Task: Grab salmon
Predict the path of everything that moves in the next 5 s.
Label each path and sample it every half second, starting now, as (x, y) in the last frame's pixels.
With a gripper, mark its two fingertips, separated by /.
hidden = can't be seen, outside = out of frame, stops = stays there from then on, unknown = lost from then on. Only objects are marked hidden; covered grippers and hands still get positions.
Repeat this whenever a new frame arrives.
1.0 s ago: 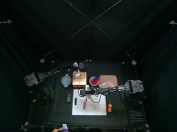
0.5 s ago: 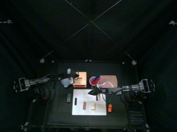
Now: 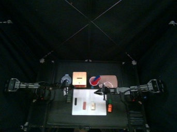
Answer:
robot's right gripper: (94, 93)/(94, 93) (97, 93)/(97, 92) (97, 92)/(97, 92) (97, 92)/(97, 92) (97, 92)/(97, 92) (98, 92)/(98, 92) (97, 93)/(97, 92) (96, 92)/(96, 92) (95, 94)/(95, 93) (95, 94)/(95, 94) (93, 97)/(93, 96)

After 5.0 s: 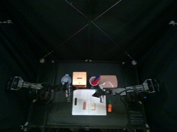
robot's left gripper: (77, 88)/(77, 90) (79, 91)/(79, 93) (83, 91)/(83, 92) (87, 89)/(88, 90) (89, 89)/(89, 90) (92, 92)/(92, 94) (84, 87)/(85, 88) (81, 95)/(82, 96) (81, 99)/(83, 100) (82, 101)/(86, 103) (82, 103)/(88, 105)
robot's right gripper: (93, 97)/(93, 96) (94, 97)/(94, 97) (98, 96)/(98, 96) (99, 95)/(99, 95) (99, 95)/(99, 95) (99, 95)/(99, 95) (99, 95)/(99, 95) (100, 95)/(100, 95) (101, 96)/(101, 95) (102, 96)/(101, 95) (102, 96)/(102, 95)

